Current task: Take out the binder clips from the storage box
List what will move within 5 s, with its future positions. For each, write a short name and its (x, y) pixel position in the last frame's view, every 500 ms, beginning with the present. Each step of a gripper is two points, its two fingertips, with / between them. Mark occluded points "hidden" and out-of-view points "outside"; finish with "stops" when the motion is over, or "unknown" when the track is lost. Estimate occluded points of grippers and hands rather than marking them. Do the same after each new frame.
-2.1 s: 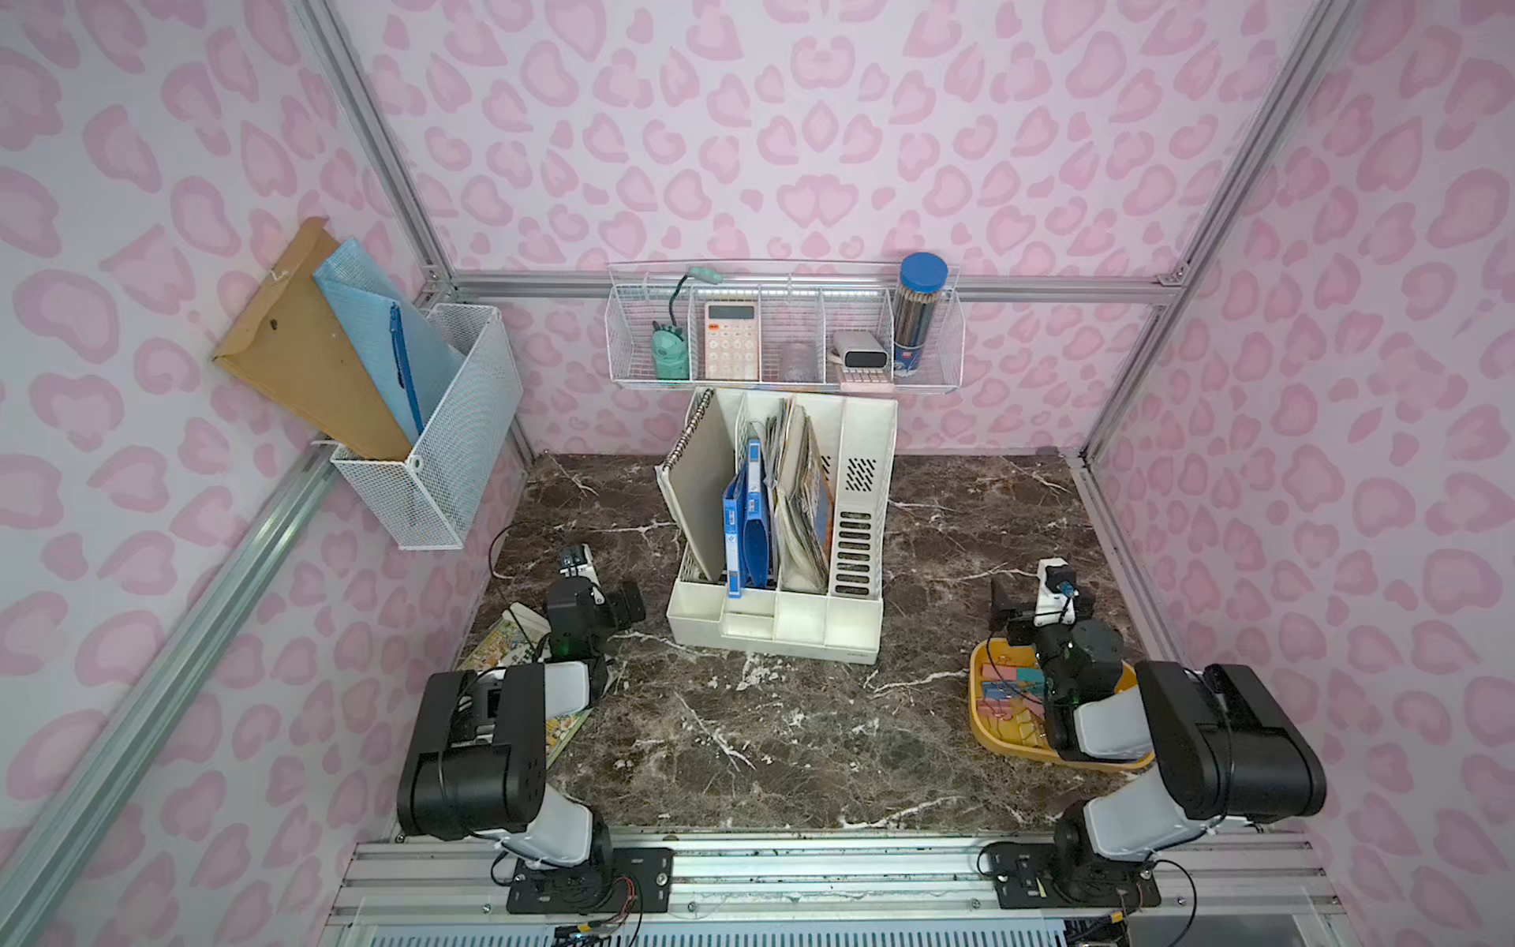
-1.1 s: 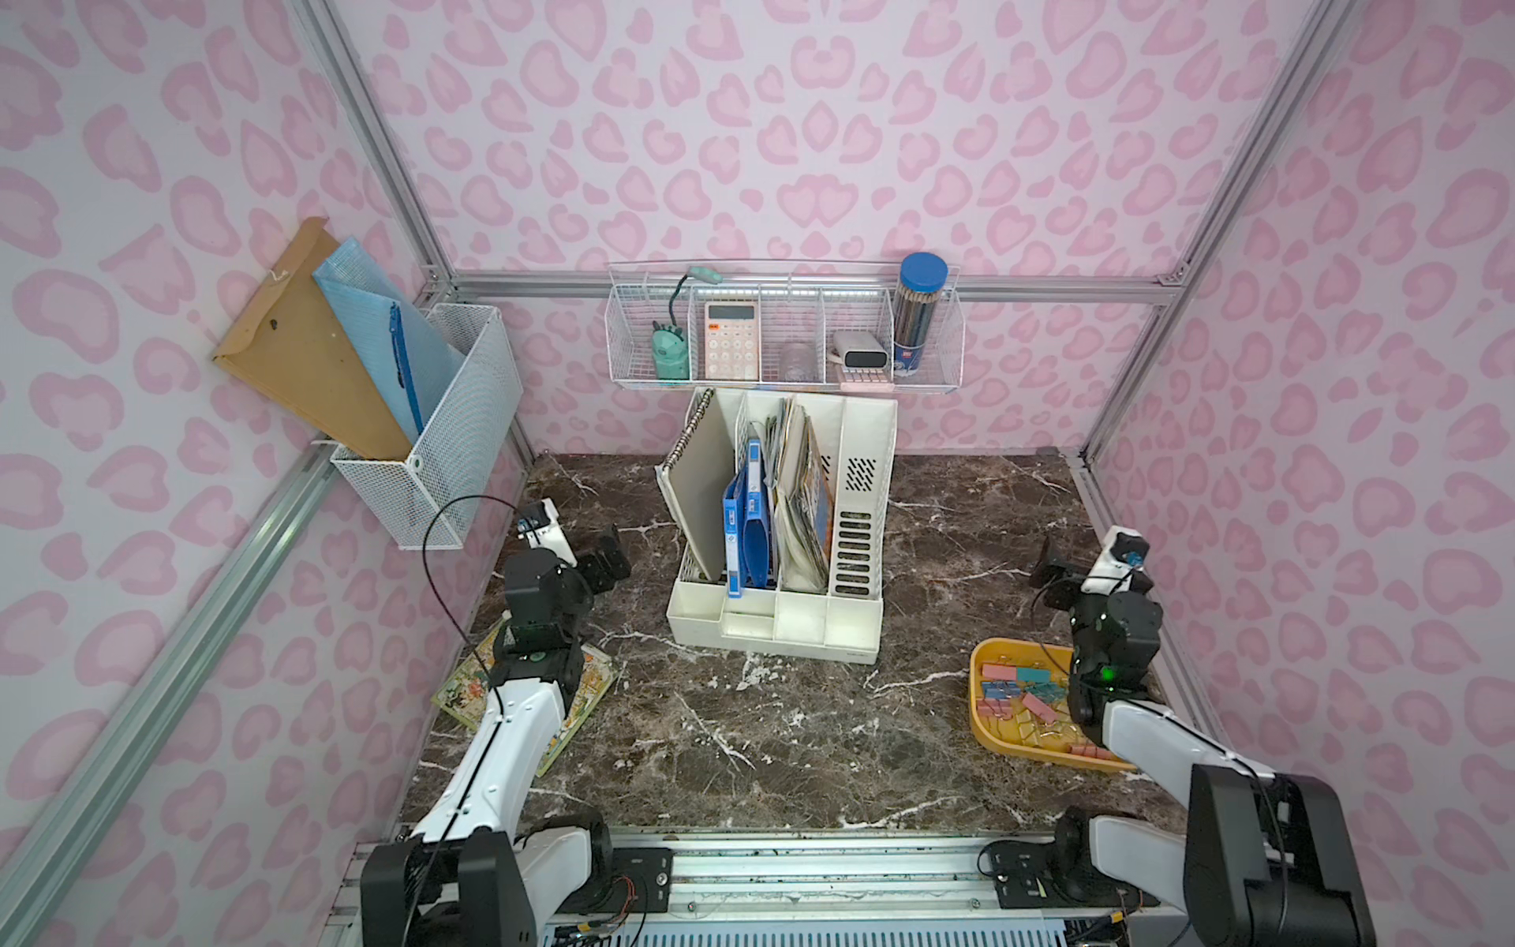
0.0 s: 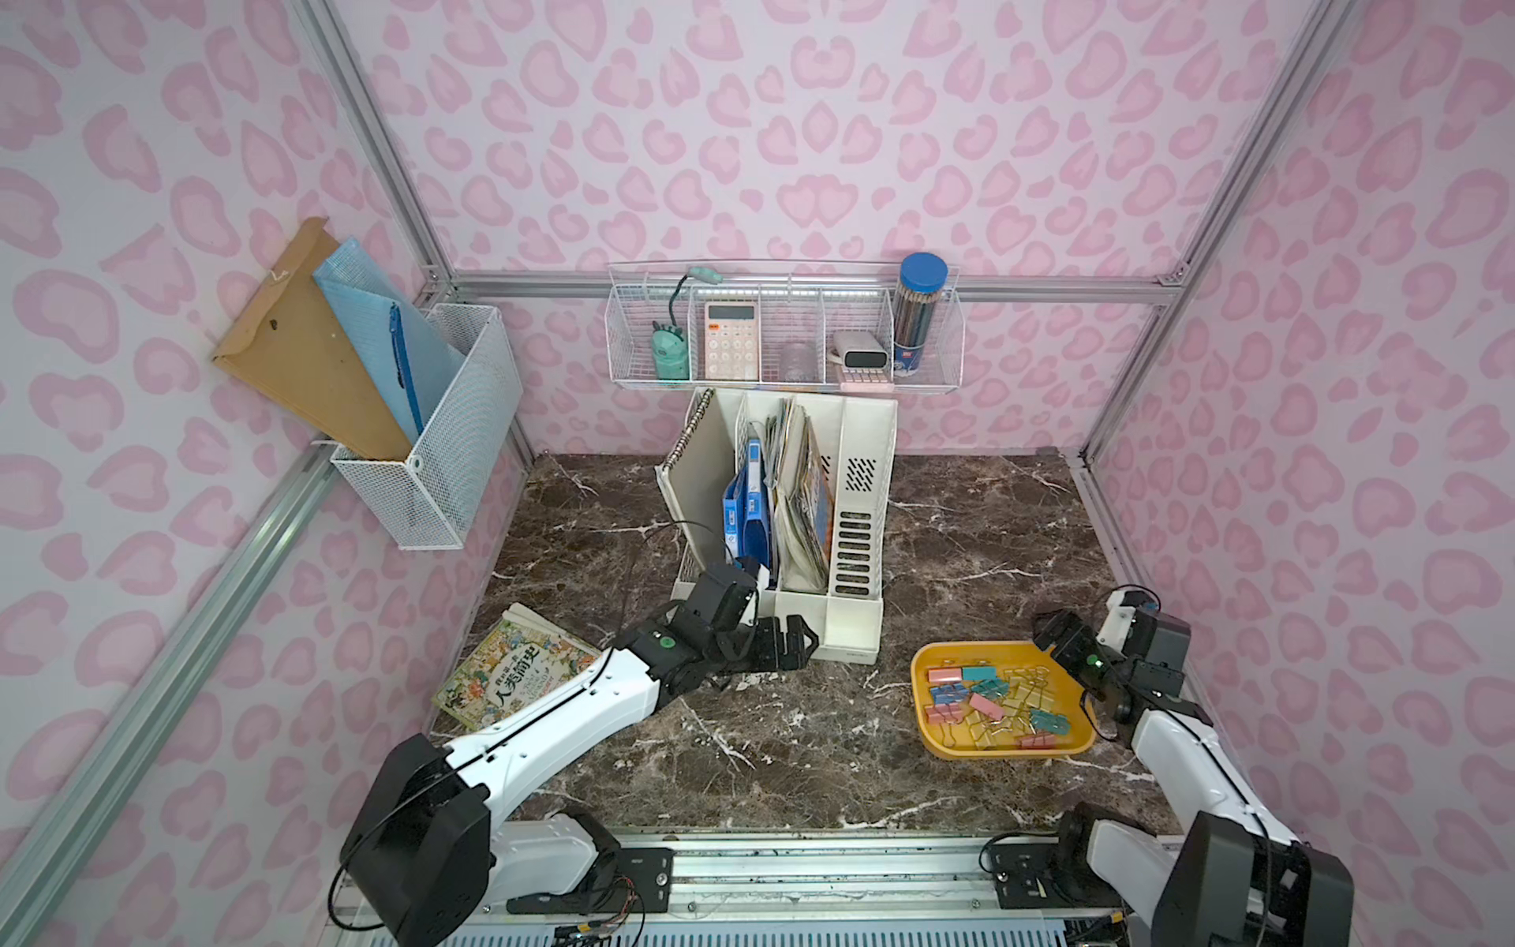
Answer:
yellow storage box: (1004, 698) (944, 711) (905, 717) (851, 716) (838, 703) stops
yellow binder clip: (1037, 682) (981, 688) (944, 697) (894, 700) (881, 687) (881, 687) (881, 687) (881, 687) (883, 680) (914, 649) (963, 637)
yellow binder clip: (1020, 679) (964, 686) (928, 696) (877, 695) (864, 682) stops
teal binder clip: (1049, 722) (993, 728) (953, 737) (901, 738) (888, 724) stops
pink binder clip: (947, 694) (892, 708) (854, 711) (804, 707) (791, 696) stops
teal binder clip: (992, 687) (934, 698) (896, 703) (849, 702) (836, 691) stops
robot's left gripper: (767, 644)/(818, 640) (812, 683)/(862, 672) (824, 697)/(873, 675) (773, 685)/(822, 657) (746, 680)/(796, 650) (757, 660)/(812, 646) (768, 648)/(825, 641) (767, 645)/(824, 638) (765, 649)/(822, 642) (780, 630)/(837, 624) (833, 626)/(894, 627)
robot's right gripper: (1034, 618)/(1071, 650) (979, 633)/(1018, 654) (934, 667)/(971, 683) (880, 667)/(917, 679) (885, 638)/(927, 651) (866, 670)/(890, 660) (865, 683)/(878, 674) (869, 688)/(872, 686) (872, 684)/(872, 683) (926, 623)/(926, 623) (980, 627)/(980, 627)

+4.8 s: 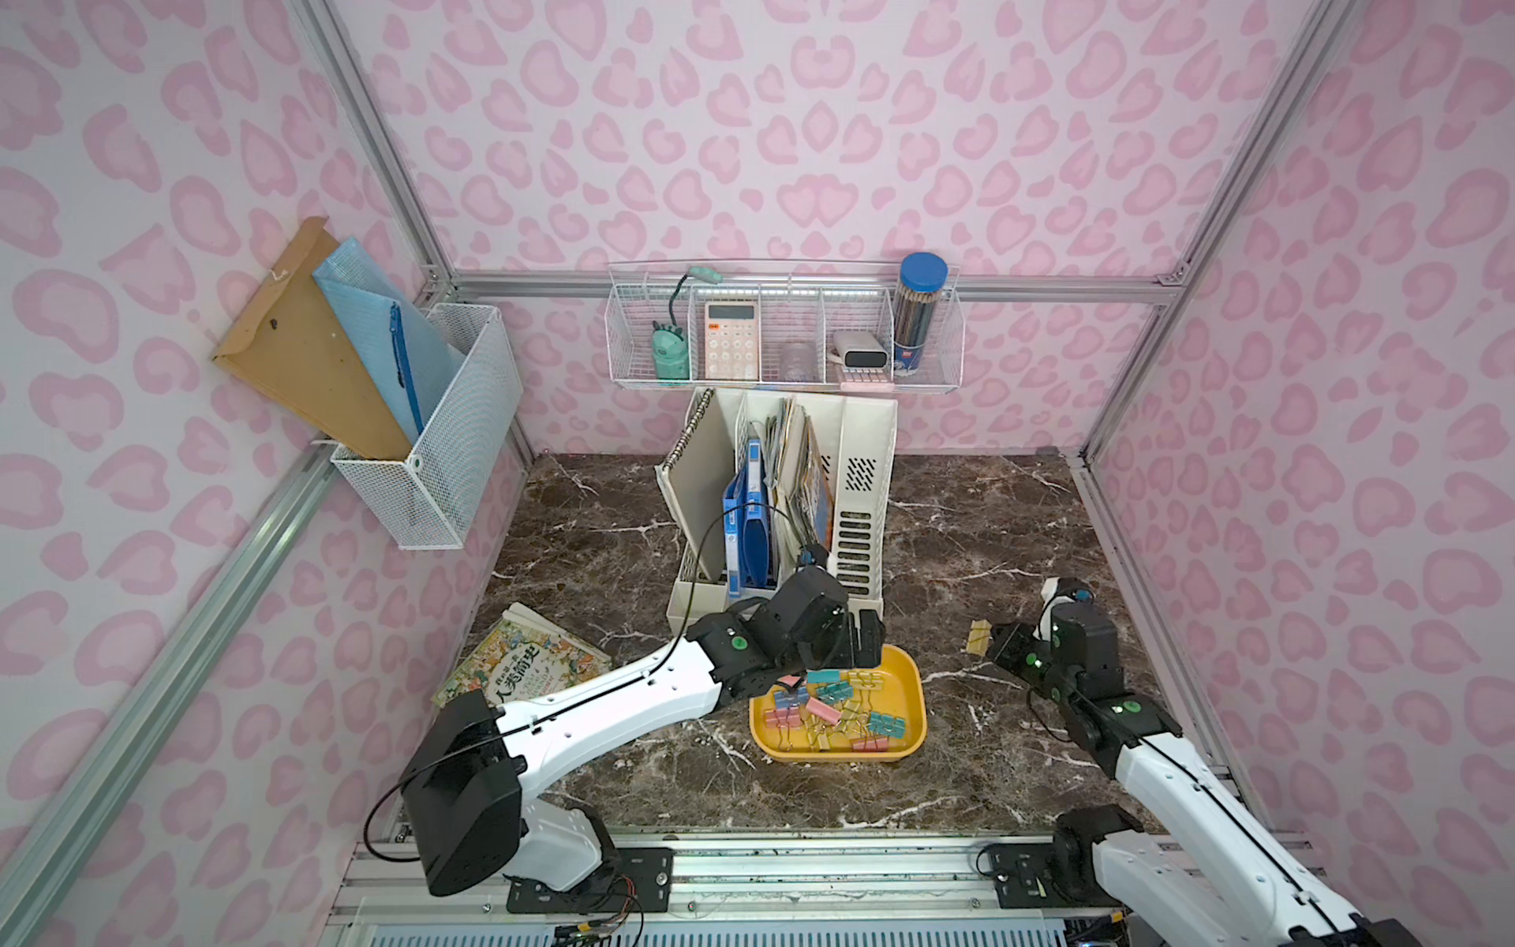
yellow binder clip: (978, 637) (942, 637) (933, 639) (933, 639) (933, 639) hidden hidden hidden hidden (933, 639) hidden
yellow binder clip: (864, 682) (864, 682) (864, 682) (864, 682) (864, 682) (864, 682) (864, 682) (884, 660) (909, 633) (935, 607) (983, 618)
robot's left gripper: (824, 628)/(885, 628) (818, 623)/(880, 621) (807, 621)/(869, 619) (802, 624)/(864, 621) (800, 626)/(862, 623) (785, 634)/(845, 625) (780, 635)/(840, 625) (779, 637)/(840, 627) (783, 640)/(844, 631) (805, 635)/(866, 628) (880, 626)/(942, 630)
robot's right gripper: (993, 628)/(993, 628) (965, 629)/(965, 629) (959, 639)/(959, 639) (954, 632)/(959, 653) (960, 622)/(974, 636) (877, 667)/(892, 665) (867, 670)/(885, 677) (861, 682)/(873, 688) (866, 686)/(866, 686) (908, 639)/(908, 640) (993, 637)/(993, 637)

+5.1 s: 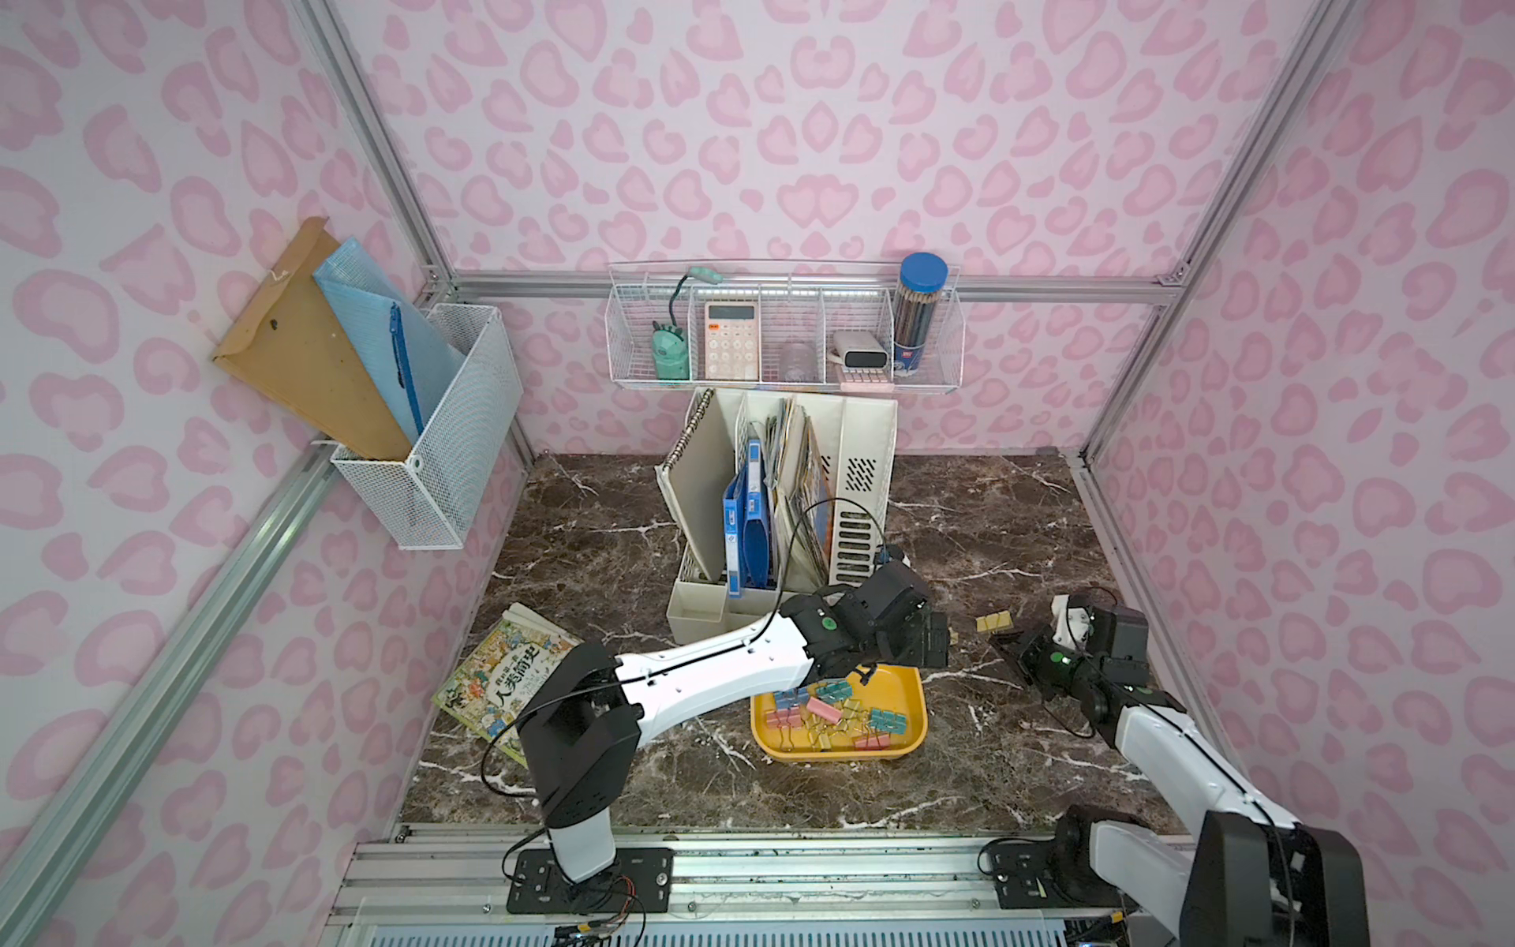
yellow binder clip: (994, 623) (975, 627) (972, 628) (967, 630) (963, 632) (962, 632) (968, 634) (978, 632) (954, 639) (974, 663) (981, 668)

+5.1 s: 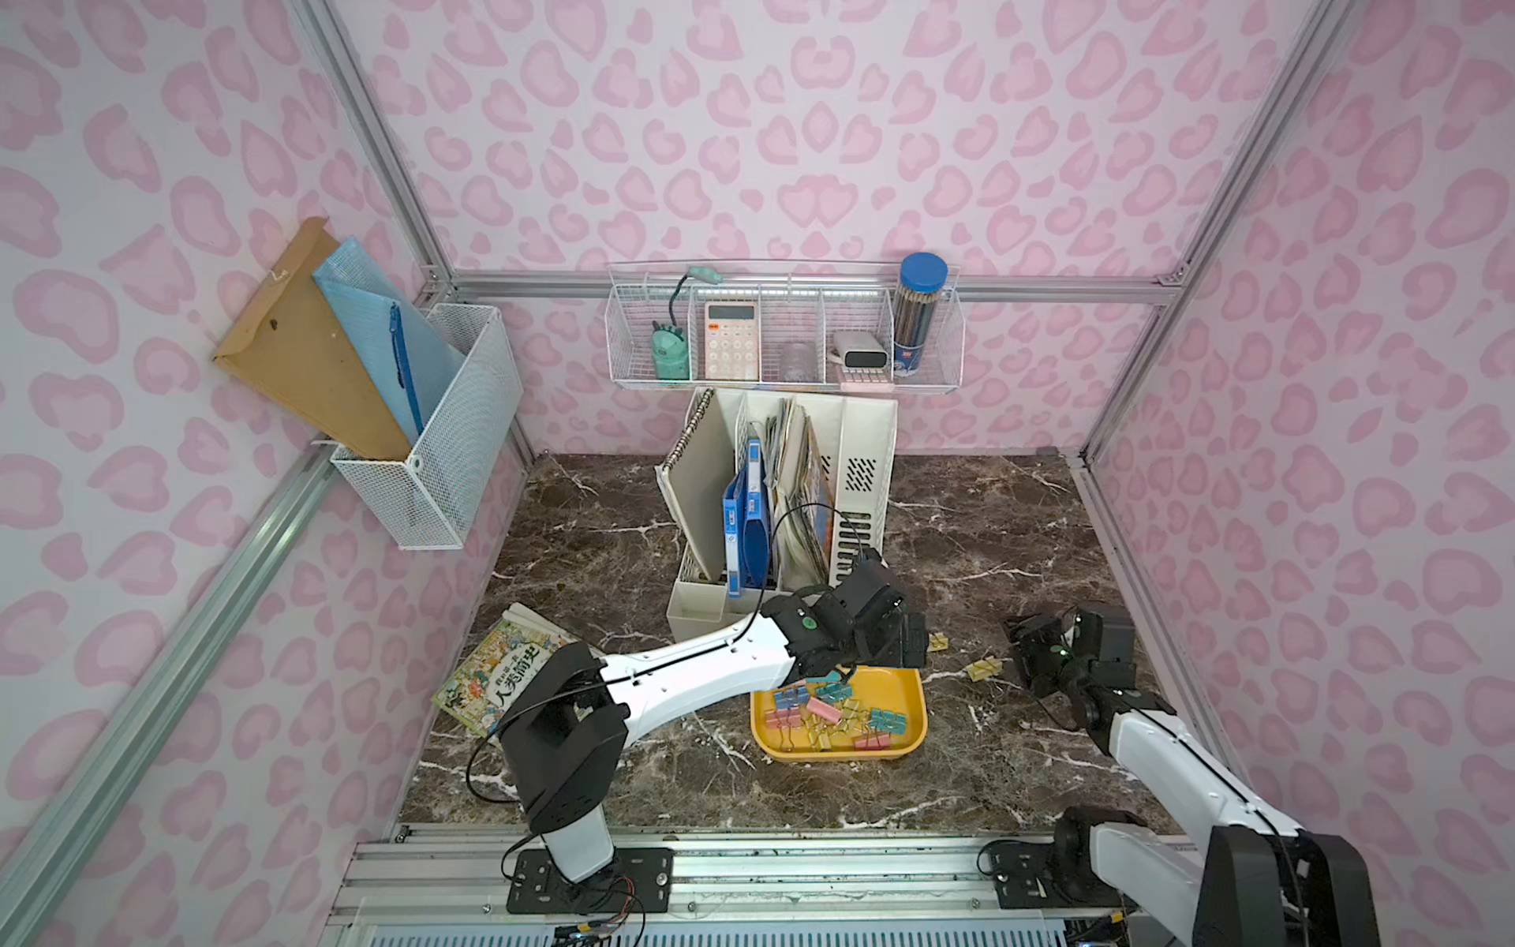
yellow binder clip: (982, 668) (979, 657) (976, 647) (970, 638) (959, 634) hidden hidden hidden (959, 634) hidden hidden
robot's left gripper: (869, 634)/(929, 636) (871, 633)/(932, 635) (873, 631)/(934, 633) (863, 626)/(923, 627) (860, 625)/(921, 626) (859, 625)/(920, 625) (807, 644)/(857, 640) (791, 647)/(838, 640) (772, 652)/(820, 643) stops
robot's right gripper: (1002, 619)/(1010, 645) (994, 654)/(1004, 671) (989, 656)/(990, 657) (984, 642)/(984, 642) (971, 625)/(971, 635) (994, 621)/(996, 633) (893, 660)/(904, 663) (875, 704)/(887, 701) (879, 733)/(896, 723) (887, 723)/(893, 719) (895, 693)/(895, 693)

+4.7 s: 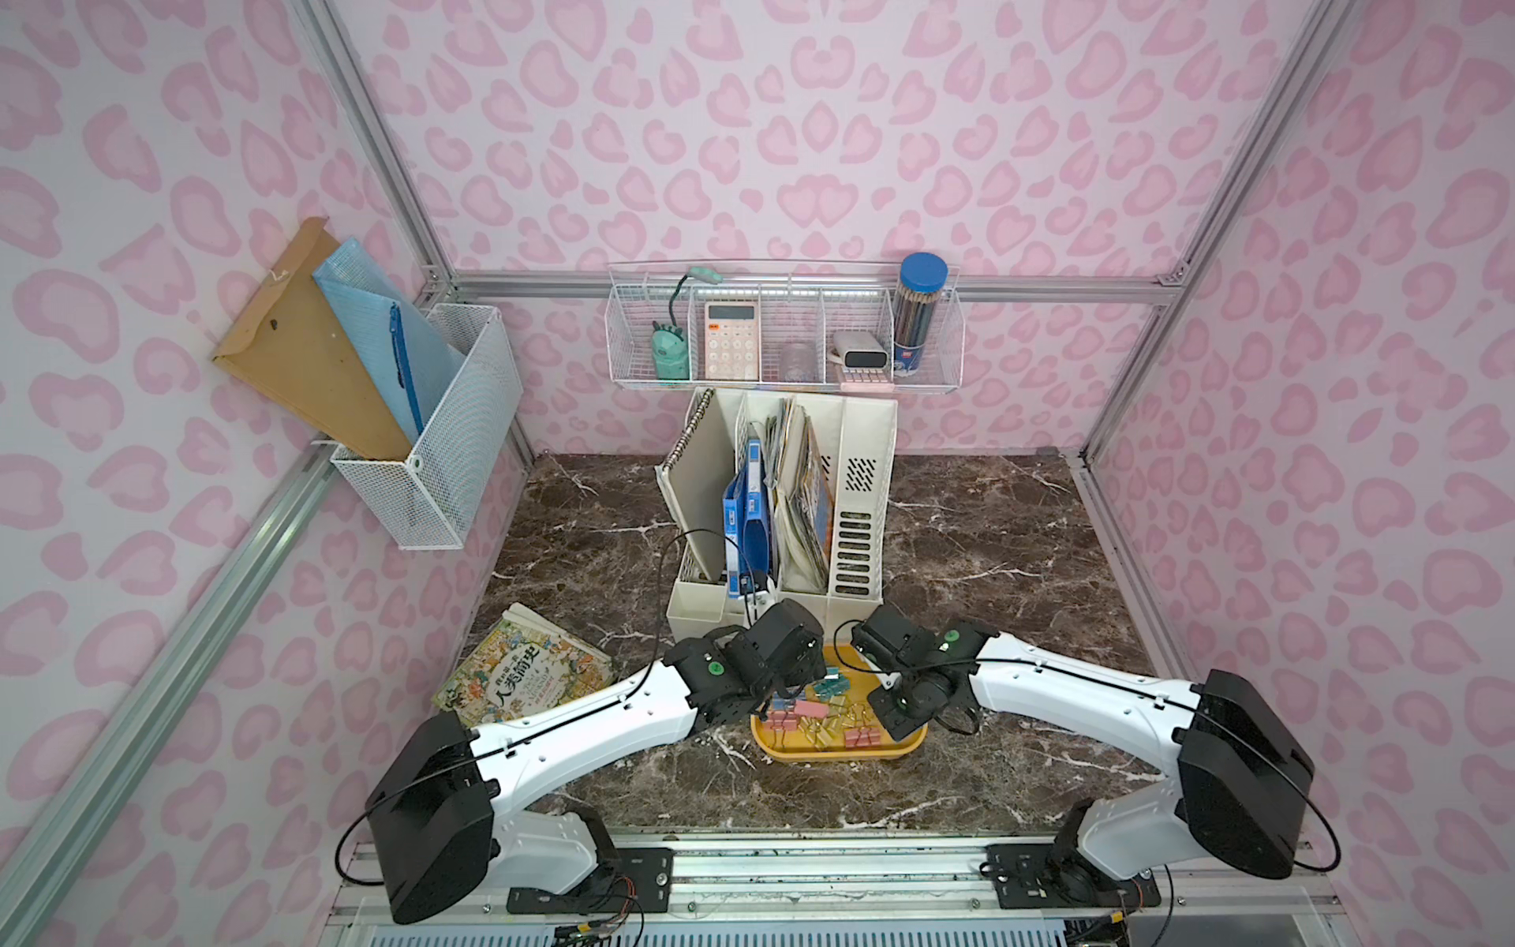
robot's left gripper: (771, 650)/(819, 641) (781, 645)/(830, 636) (848, 630)/(907, 630) (897, 630)/(960, 636) (895, 632)/(957, 639) (893, 633)/(956, 639) (887, 637)/(949, 643) (840, 647)/(889, 647) (790, 653)/(828, 645) (777, 654)/(805, 644) (782, 670)/(805, 654)
robot's right gripper: (893, 712)/(895, 711) (898, 671)/(899, 671) (1011, 622)/(1011, 622) (1011, 643)/(1011, 643) (1004, 648)/(1004, 648) (1003, 650)/(1005, 658) (1002, 659)/(1007, 670) (957, 643)/(965, 647) (859, 689)/(870, 688) (825, 668)/(838, 668) (830, 663)/(845, 664)

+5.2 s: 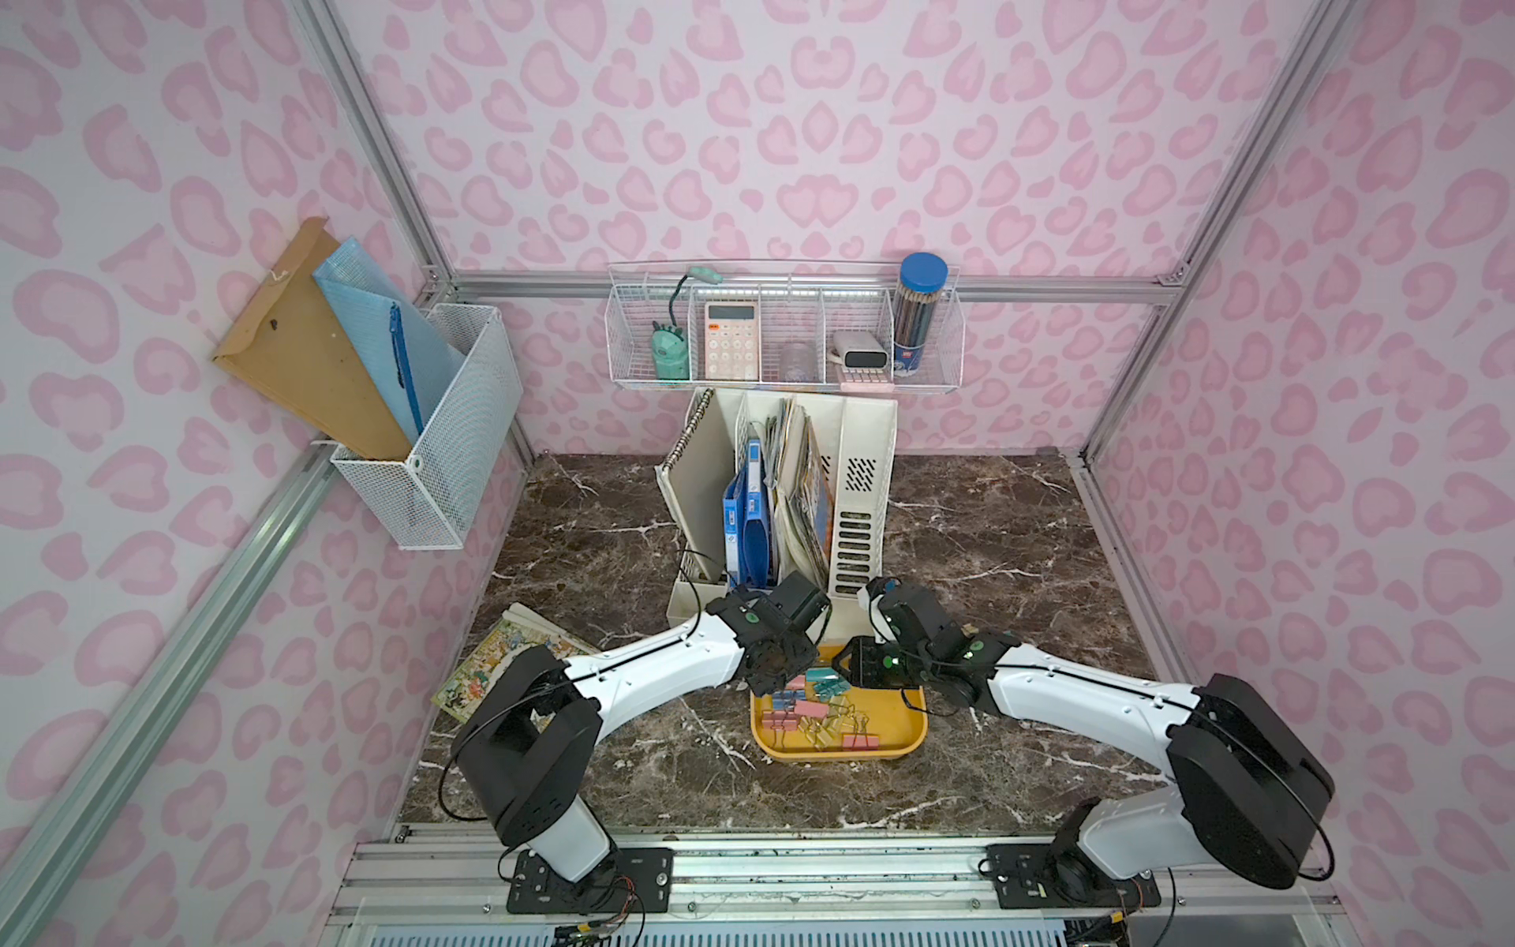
pink binder clip: (788, 684) (793, 687) (795, 684) hidden hidden hidden (691, 689) (691, 689) (691, 689) (691, 689) hidden
teal binder clip: (833, 687) (833, 687) (833, 687) (833, 687) (833, 687) (833, 687) (833, 687) (834, 686) (835, 685) (863, 683) (965, 666)
robot's left gripper: (786, 668)/(803, 655) (794, 666)/(795, 665) (792, 659)/(793, 658) (712, 655)/(713, 654) (675, 682)/(676, 681) (679, 685)/(680, 684) (662, 713)/(677, 671) (698, 671)/(732, 634) (725, 667)/(763, 636) (743, 653)/(781, 625) (837, 642)/(883, 631)
robot's right gripper: (832, 664)/(847, 665) (837, 663)/(852, 664) (840, 657)/(856, 658) (832, 663)/(847, 664) (825, 663)/(840, 666) (824, 661)/(841, 664) (818, 658)/(837, 662) (814, 657)/(829, 661) (820, 659)/(825, 660) (831, 647)/(831, 647) (995, 637)/(996, 637)

